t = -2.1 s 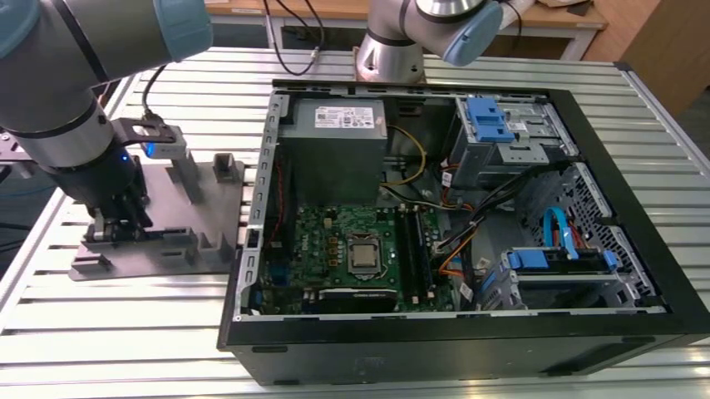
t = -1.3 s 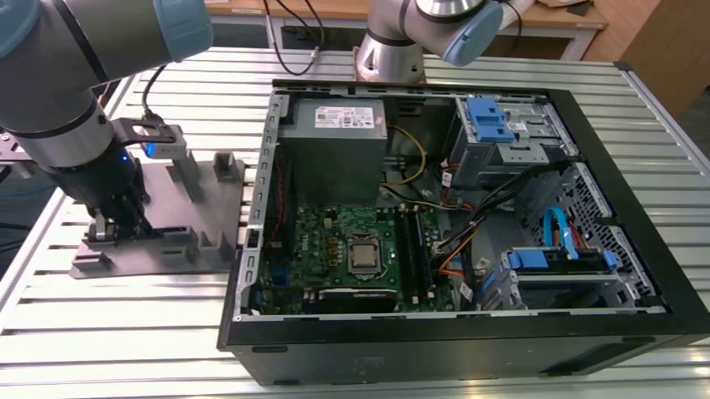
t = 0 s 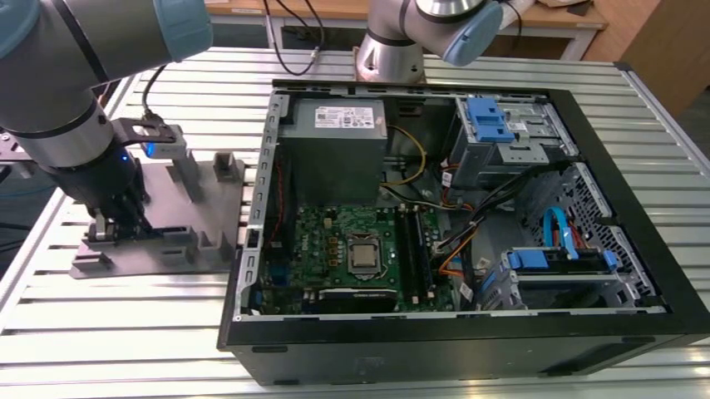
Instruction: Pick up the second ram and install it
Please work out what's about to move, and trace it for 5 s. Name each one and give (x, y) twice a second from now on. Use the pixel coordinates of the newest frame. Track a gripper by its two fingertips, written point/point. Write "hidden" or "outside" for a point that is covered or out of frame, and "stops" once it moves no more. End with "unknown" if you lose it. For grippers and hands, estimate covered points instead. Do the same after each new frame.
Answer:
RAM stick: (136, 234) (134, 232) (132, 228) (129, 223) (126, 218) (123, 213) (120, 209) (117, 205) (114, 201) (111, 198) (109, 194)
gripper: (143, 234)/(142, 234) (142, 233)/(142, 233) (138, 227)/(137, 227) (133, 221)/(133, 221) (129, 216)/(129, 216) (127, 212)/(126, 213) (123, 208)/(123, 208) (120, 204)/(120, 204) (118, 201)/(118, 201) (116, 198)/(115, 198) (113, 195)/(113, 195)

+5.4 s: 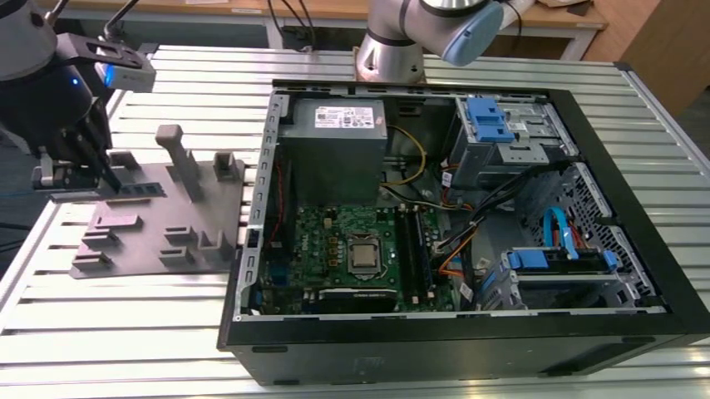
RAM stick: (108, 192) (102, 187) (95, 181) (90, 176) (85, 172) (81, 168) (78, 163) (74, 158) (71, 154) (67, 150) (63, 144)
gripper: (111, 191)/(110, 192) (107, 186)/(107, 187) (103, 181)/(103, 181) (99, 176)/(99, 176) (95, 171)/(95, 171) (91, 166)/(91, 167) (89, 163)/(89, 163) (85, 158)/(85, 159) (82, 153)/(82, 154) (78, 148)/(78, 149) (74, 143)/(74, 143)

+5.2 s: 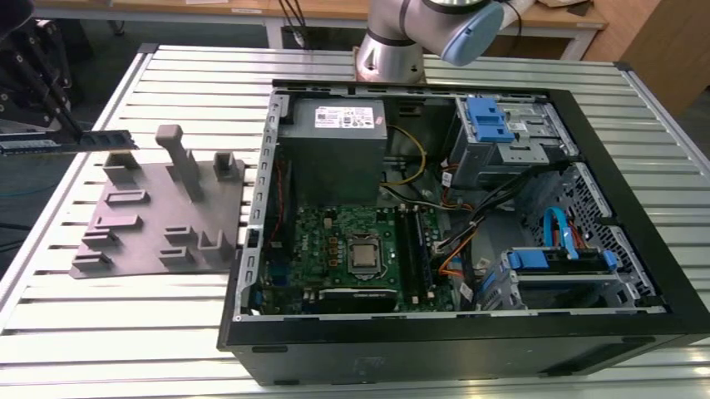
RAM stick: (61, 142) (56, 136) (52, 130) (47, 124) (41, 117) (34, 109) (34, 109) (46, 109) (67, 109) (85, 109) (103, 109)
gripper: (72, 140)/(71, 140) (67, 134)/(67, 134) (63, 129)/(63, 129) (59, 124)/(59, 124) (54, 116)/(53, 117) (48, 109)/(48, 109) (47, 107)/(47, 108) (57, 108)/(57, 108) (81, 108)/(81, 108) (102, 108)/(102, 109) (120, 109)/(120, 109)

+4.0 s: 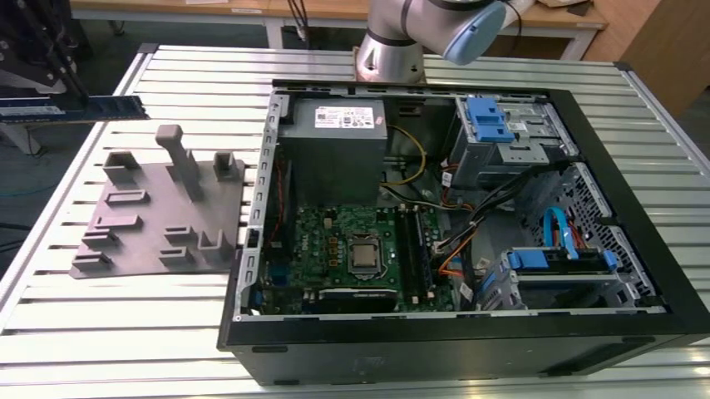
RAM stick: (67, 109) (85, 109) (103, 109) (121, 110) (138, 110) (154, 110) (170, 111) (185, 111) (200, 111) (215, 112) (229, 112)
gripper: (81, 108)/(81, 108) (102, 108)/(102, 109) (120, 109)/(120, 109) (136, 109)/(136, 109) (150, 109)/(150, 110) (166, 109)/(166, 110) (182, 110)/(182, 110) (197, 110)/(197, 110) (212, 110)/(212, 111) (226, 110)/(225, 111) (239, 110)/(239, 111)

